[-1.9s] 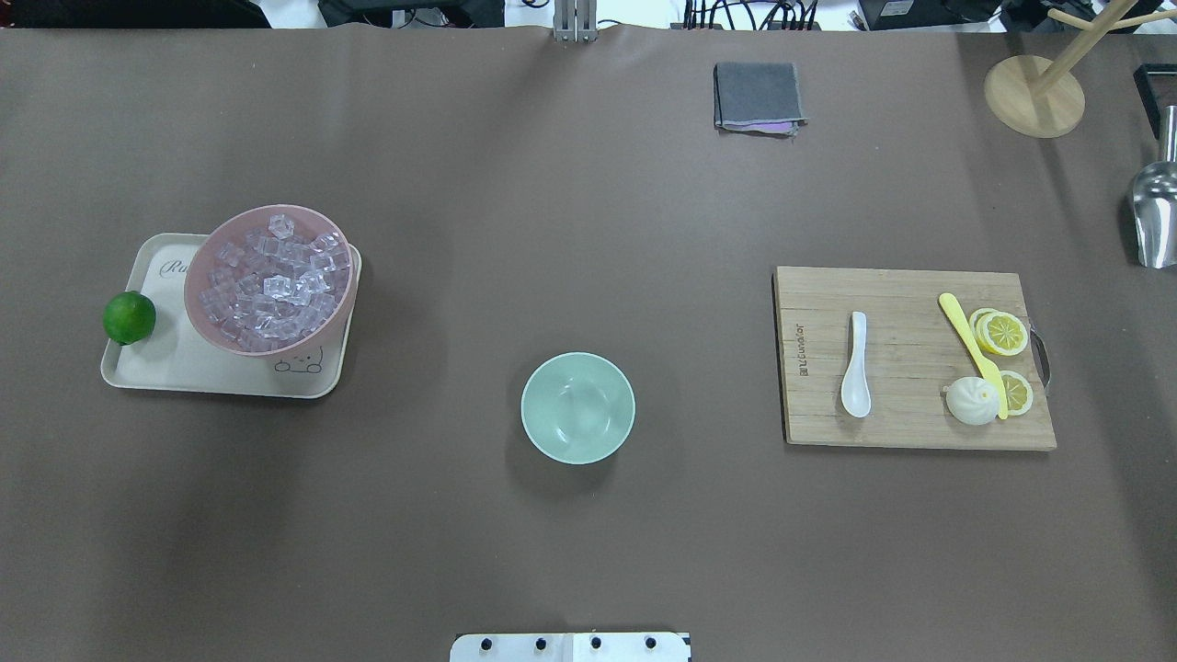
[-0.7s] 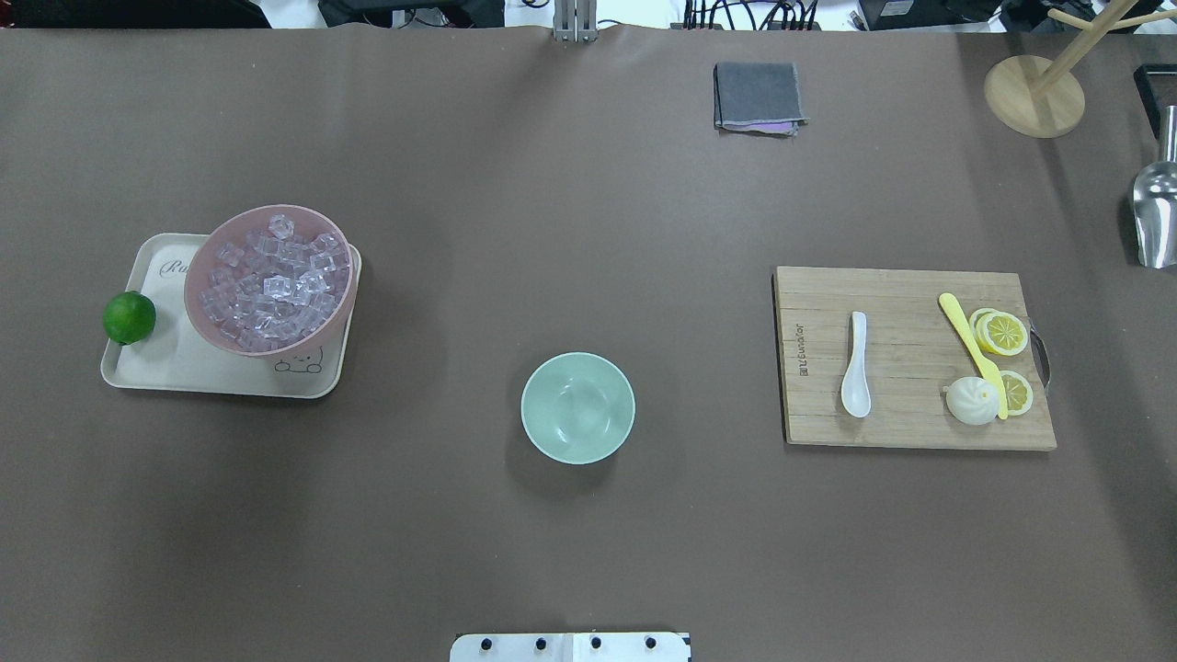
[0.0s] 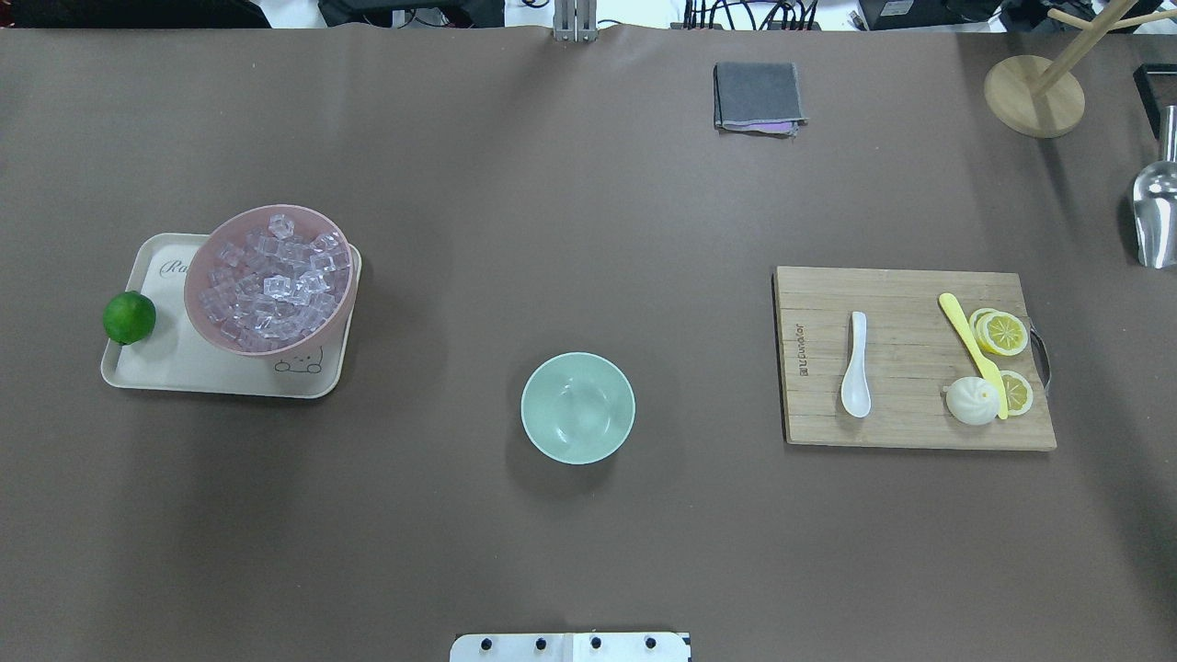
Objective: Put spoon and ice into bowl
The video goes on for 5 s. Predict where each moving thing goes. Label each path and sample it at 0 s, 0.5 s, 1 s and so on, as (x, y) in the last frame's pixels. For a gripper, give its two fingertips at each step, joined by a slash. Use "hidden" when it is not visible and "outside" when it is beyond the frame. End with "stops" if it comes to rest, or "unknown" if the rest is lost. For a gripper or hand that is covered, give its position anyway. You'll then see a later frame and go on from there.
clear ice cube: (278, 287) (278, 287) (278, 287) (278, 287) (278, 287) (278, 287) (279, 288) (281, 288) (319, 281) (423, 289) (514, 350)
robot's left gripper: outside outside (36, 167)/(90, 205) (179, 227)/(223, 269) (232, 244)/(270, 284) (252, 260)/(287, 298) (263, 272)/(289, 301) (276, 275)/(291, 292) (305, 261)/(320, 273) (430, 286)/(446, 292) (558, 377)/(577, 383)
robot's right gripper: outside outside (1151, 197)/outside (1072, 218)/(1152, 214) (1060, 224)/(1140, 220) (1057, 225)/(1136, 221) stops

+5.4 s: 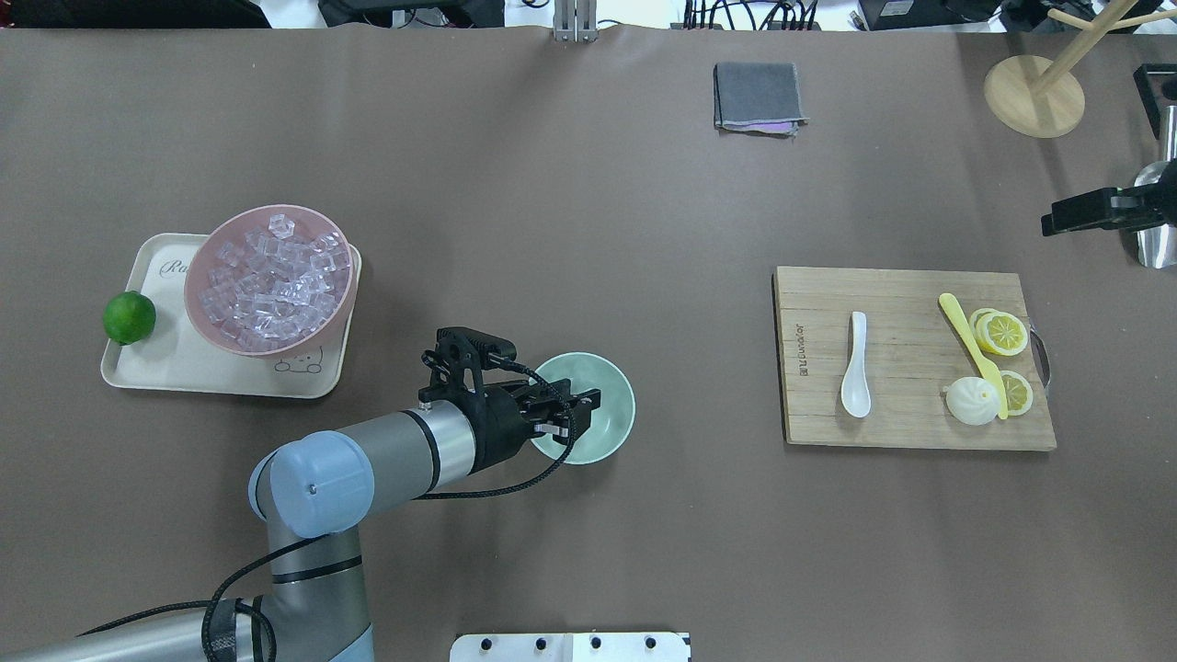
clear ice cube: (588, 399) (569, 412) stops
white ceramic spoon: (855, 368) (855, 368) (855, 368) (855, 368) (855, 368) (855, 368) (855, 368) (855, 368) (855, 368) (855, 367) (828, 359)
robot's left gripper: (577, 389)/(598, 396) (561, 373)/(617, 393) (443, 274)/(504, 288) (102, 149)/(164, 172) outside outside stops
robot's right gripper: (1047, 227)/(1126, 222) (1041, 225)/(1119, 220) (987, 233)/(1065, 235) (920, 267)/(997, 271) (844, 324)/(915, 330) (820, 336)/(875, 342) (838, 335)/(867, 339) (847, 340)/(876, 343) (847, 346)/(872, 350) (848, 349)/(866, 352) (820, 339)/(832, 342)

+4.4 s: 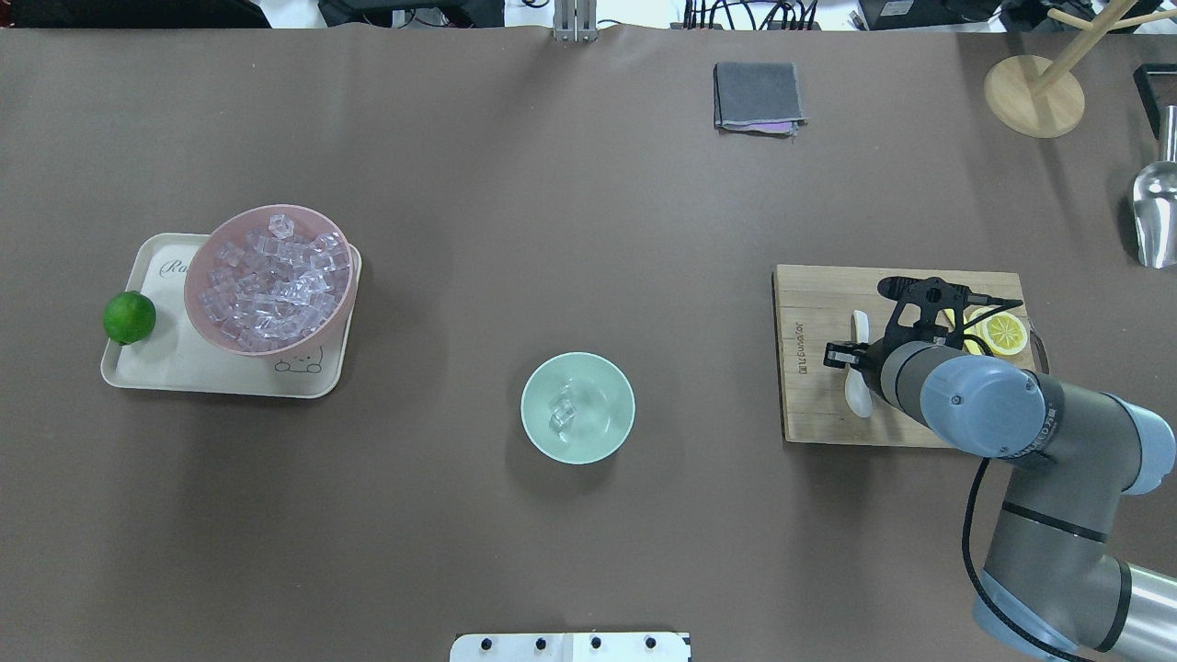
white ceramic spoon: (859, 368) (831, 360) hidden hidden hidden hidden hidden (581, 381) stops
robot's right gripper: (848, 349)/(867, 352) (827, 342)/(839, 344) (747, 328)/(760, 333) (651, 333)/(661, 342) (605, 344)/(613, 354) (594, 330)/(633, 365) (623, 279)/(693, 313) (739, 226)/(822, 238) (874, 211)/(959, 203) (1058, 218)/(1142, 202) outside

